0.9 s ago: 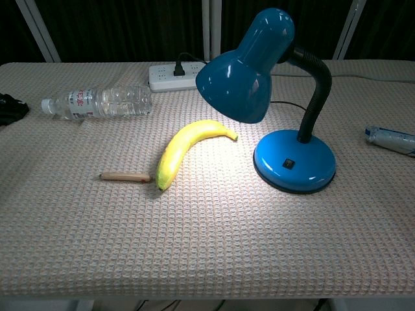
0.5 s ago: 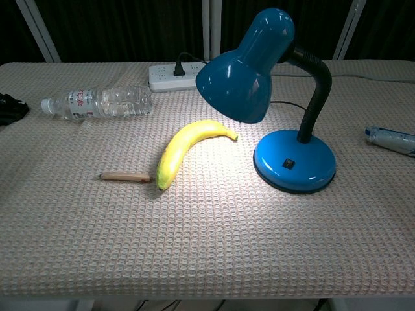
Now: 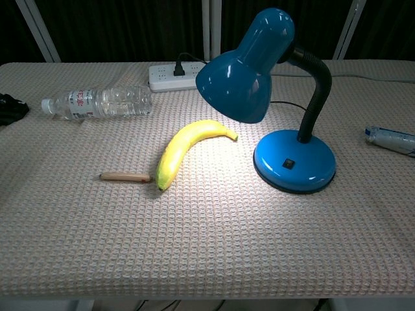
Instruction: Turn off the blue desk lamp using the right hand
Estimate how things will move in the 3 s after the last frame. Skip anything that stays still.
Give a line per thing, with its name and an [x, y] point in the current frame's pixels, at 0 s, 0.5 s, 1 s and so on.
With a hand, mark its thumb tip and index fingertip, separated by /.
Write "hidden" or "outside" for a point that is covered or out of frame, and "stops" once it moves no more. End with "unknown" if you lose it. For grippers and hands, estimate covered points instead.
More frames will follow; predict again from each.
right robot hand: outside [414, 191]/[367, 145] [354, 205]/[307, 159] [327, 203]/[285, 165] [330, 202]/[286, 166] [330, 206]/[287, 167] [360, 188]/[316, 143]

